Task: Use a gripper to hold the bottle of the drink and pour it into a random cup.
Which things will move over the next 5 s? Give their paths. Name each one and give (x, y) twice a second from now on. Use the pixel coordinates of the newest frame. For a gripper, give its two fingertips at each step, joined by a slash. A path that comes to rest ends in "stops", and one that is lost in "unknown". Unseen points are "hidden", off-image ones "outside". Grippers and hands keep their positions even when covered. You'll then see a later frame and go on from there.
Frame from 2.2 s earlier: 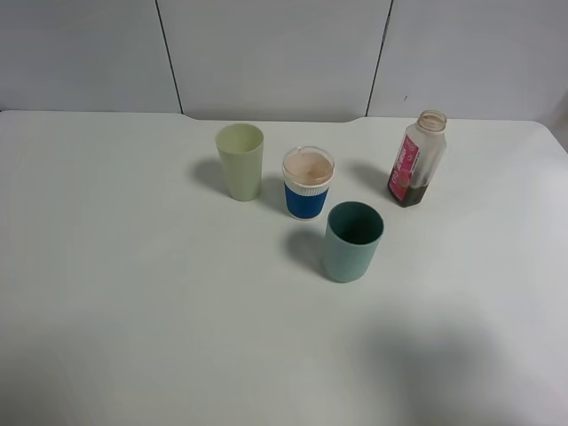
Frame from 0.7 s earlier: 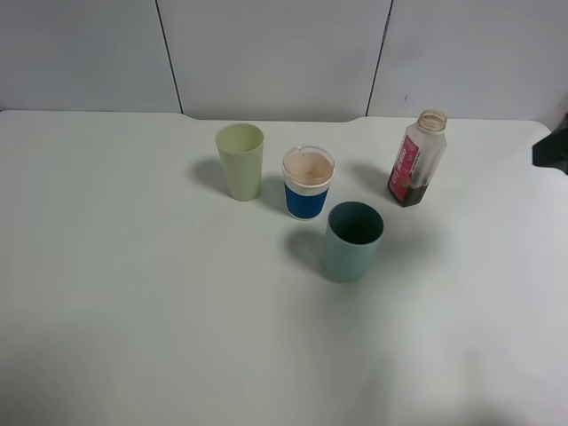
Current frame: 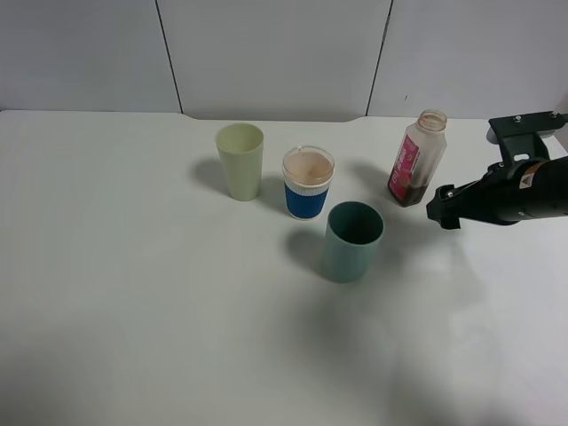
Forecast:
clear drink bottle with pink label: (417, 160) (417, 160) (417, 160) (417, 160) (417, 160) (419, 159) (423, 157) (419, 150) (406, 134) (413, 104) (427, 70)
black robot gripper: (430, 215)/(444, 193) (413, 202)/(431, 182) (399, 187)/(431, 172) (395, 184)/(433, 170) (396, 176)/(435, 166) (399, 171)/(435, 164) (406, 165)/(437, 160) (405, 157)/(434, 152) (393, 142)/(421, 135) (400, 111)/(431, 99) (412, 76)/(446, 58)

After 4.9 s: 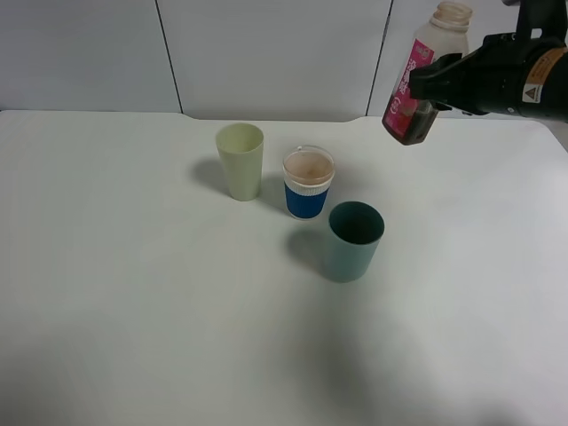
clear drink bottle with pink label: (426, 75) (432, 54) (411, 55) (374, 106) (352, 112) (355, 107) (357, 103) (358, 100) (359, 97) stops
black robot gripper: (412, 82)/(446, 64) (414, 59)/(446, 40) (395, 59)/(425, 46) (358, 113)/(388, 96) (340, 126)/(364, 96) (346, 127)/(365, 88) (351, 125)/(363, 82) (357, 123)/(361, 79) (362, 120)/(358, 76) (365, 118)/(356, 74) (366, 117)/(356, 74)

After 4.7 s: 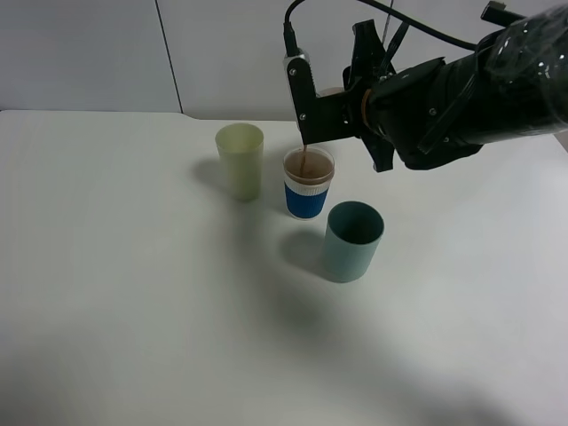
black robot gripper: (366, 117)/(356, 74) (366, 117)/(355, 74) (368, 115)/(354, 74) (369, 115)/(353, 73) (370, 113)/(352, 73) (371, 111)/(351, 73) (372, 110)/(349, 73) (373, 108)/(347, 73) (375, 106)/(347, 73) (366, 115)/(350, 76) (350, 123)/(369, 85)

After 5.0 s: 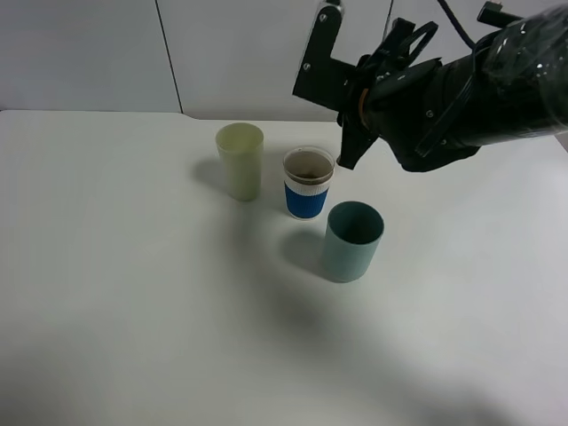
clear drink bottle with pink label: (359, 104) (407, 82) (403, 72) (415, 74) (409, 118) (398, 151) (394, 157) stops
black robot gripper: (350, 123)/(369, 85) (389, 82)/(421, 68) (388, 75)/(417, 51) (398, 84)/(433, 68) (393, 125)/(424, 116) (383, 156)/(411, 151) (380, 163)/(407, 158) (371, 166)/(409, 161) (364, 162)/(412, 157) (378, 133)/(420, 127) (430, 26)/(467, 21)

